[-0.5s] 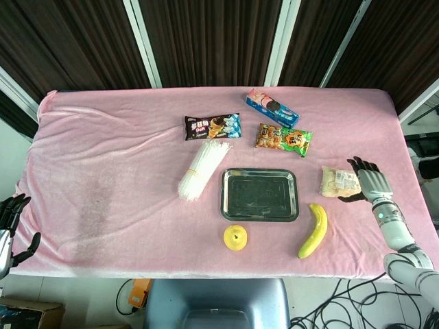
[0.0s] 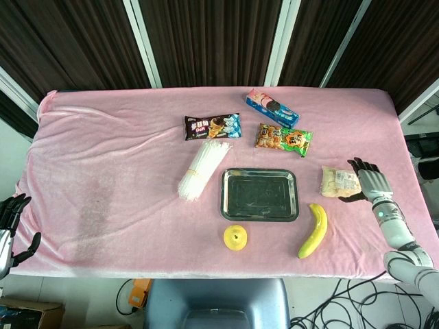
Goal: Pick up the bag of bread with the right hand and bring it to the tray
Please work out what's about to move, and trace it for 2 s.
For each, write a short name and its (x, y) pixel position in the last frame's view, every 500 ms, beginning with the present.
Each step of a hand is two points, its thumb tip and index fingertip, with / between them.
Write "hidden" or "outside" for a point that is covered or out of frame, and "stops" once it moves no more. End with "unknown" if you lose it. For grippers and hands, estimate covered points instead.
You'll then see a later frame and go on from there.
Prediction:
clear bag of bread: (342, 183) (341, 183) (340, 180) (289, 189) (250, 198)
right robot hand: (338, 197)/(348, 160) (330, 195)/(338, 163) (330, 178)/(336, 164) (281, 191)/(280, 173) (284, 196)/(283, 150)

